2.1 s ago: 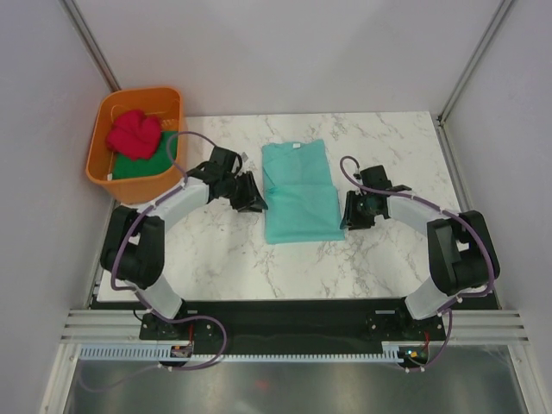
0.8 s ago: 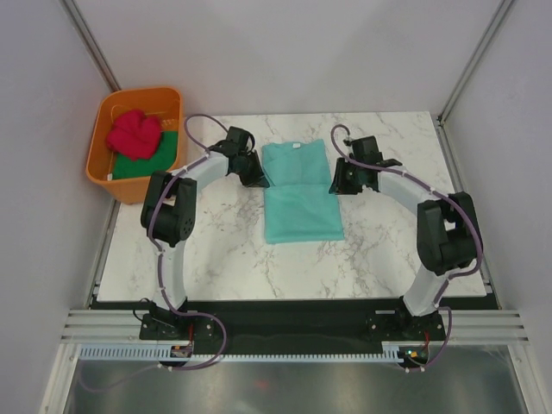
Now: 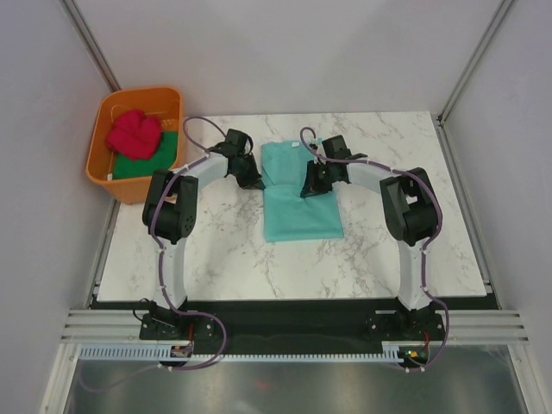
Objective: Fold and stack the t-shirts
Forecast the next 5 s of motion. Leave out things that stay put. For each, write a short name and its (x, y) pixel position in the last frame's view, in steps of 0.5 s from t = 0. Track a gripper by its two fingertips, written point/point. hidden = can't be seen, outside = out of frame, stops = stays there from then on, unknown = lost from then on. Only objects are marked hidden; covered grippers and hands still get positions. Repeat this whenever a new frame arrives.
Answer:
robot's left gripper: (264, 188)/(264, 188) (253, 187)/(260, 184) (258, 236)/(268, 233) (263, 237)/(272, 234) (267, 242)/(267, 242) (261, 243)/(270, 240) (264, 239)/(265, 238) (262, 241)/(262, 241) (262, 242)/(262, 242) (257, 244)/(264, 241) (256, 247)/(263, 244)
robot's right gripper: (303, 195)/(304, 195) (305, 187)/(312, 188) (338, 213)/(347, 216) (344, 222)/(353, 227) (343, 229)/(349, 233) (342, 234)/(344, 235) (338, 240)/(339, 241) (335, 239)/(338, 240) (333, 237)/(339, 241) (334, 241)/(341, 244) (333, 244)/(339, 247)

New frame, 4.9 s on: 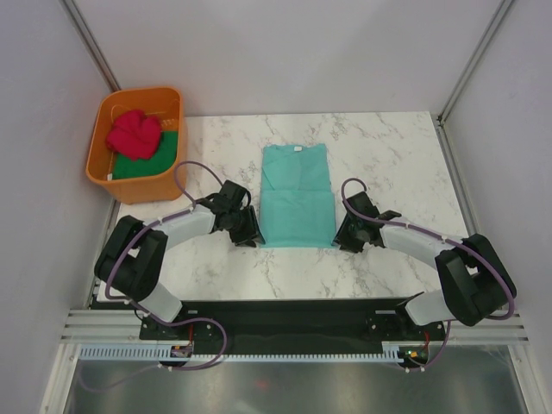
teal t-shirt: (297, 198) (297, 198) (297, 199) (295, 202) (294, 195) (292, 182) (292, 173) (290, 167) (289, 162) (289, 162) (290, 167)
robot's left gripper: (256, 245)/(264, 242) (260, 248)/(260, 247) (262, 249)/(262, 249) (261, 252)/(261, 252) (266, 224)/(266, 224) (264, 173)/(264, 173) (271, 138)/(271, 138) (265, 134)/(265, 134) (263, 132)/(266, 130) (251, 152)/(263, 147) (252, 167)/(260, 164)
robot's right gripper: (333, 244)/(340, 247) (336, 245)/(336, 245) (334, 246)/(334, 246) (335, 245)/(335, 245) (331, 218)/(331, 218) (326, 173)/(326, 173) (323, 147)/(323, 147) (321, 144)/(321, 144) (321, 138)/(326, 140) (318, 149)/(331, 152) (316, 175)/(326, 176)

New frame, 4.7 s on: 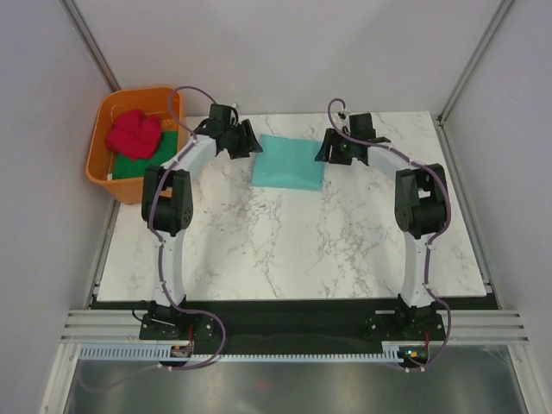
teal t-shirt: (289, 162) (290, 169) (292, 183) (293, 188) (293, 188) (295, 186) stops
robot's left gripper: (250, 155)/(262, 151) (257, 170)/(257, 169) (258, 195)/(258, 195) (256, 165)/(263, 161) (267, 165)/(273, 162) (262, 165)/(268, 162) (269, 175)/(277, 172) (259, 211)/(266, 208) (255, 180)/(265, 176) (247, 200)/(266, 198) (242, 209)/(261, 207)
robot's right gripper: (317, 159)/(330, 161) (318, 180)/(321, 180) (325, 197)/(325, 197) (327, 183)/(327, 183) (313, 168)/(313, 168) (317, 161)/(319, 162) (293, 180)/(293, 180) (296, 206)/(296, 206) (312, 168)/(321, 169) (325, 169)/(337, 169) (321, 173)/(330, 173)

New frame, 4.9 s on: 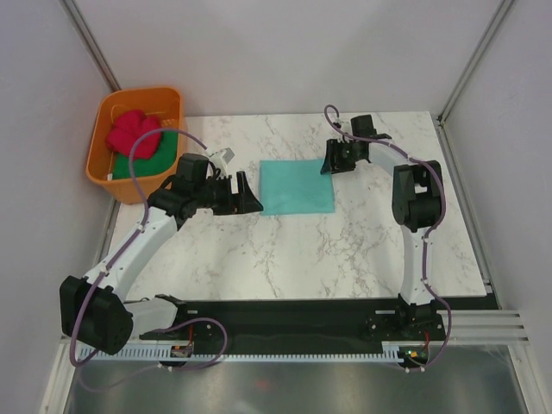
teal t-shirt: (297, 187) (308, 181) (326, 173) (367, 160) (393, 146) (399, 141) stops
robot's left gripper: (242, 209)/(261, 207) (241, 208)/(260, 207) (240, 210)/(260, 208) (241, 212)/(261, 210) (242, 215)/(262, 212) (243, 217)/(262, 214) (243, 217)/(262, 214) (241, 206)/(261, 205) (242, 188)/(260, 189) (242, 199)/(260, 202) (239, 208)/(257, 212)
robot's right gripper: (322, 173)/(331, 173) (326, 173)/(326, 173) (354, 163)/(354, 163) (399, 147)/(399, 147) (420, 136)/(420, 136) (421, 125)/(421, 125) (423, 125)/(425, 125) (424, 111)/(449, 107) (383, 150)/(414, 154) (358, 189)/(382, 196) (353, 192)/(376, 199)

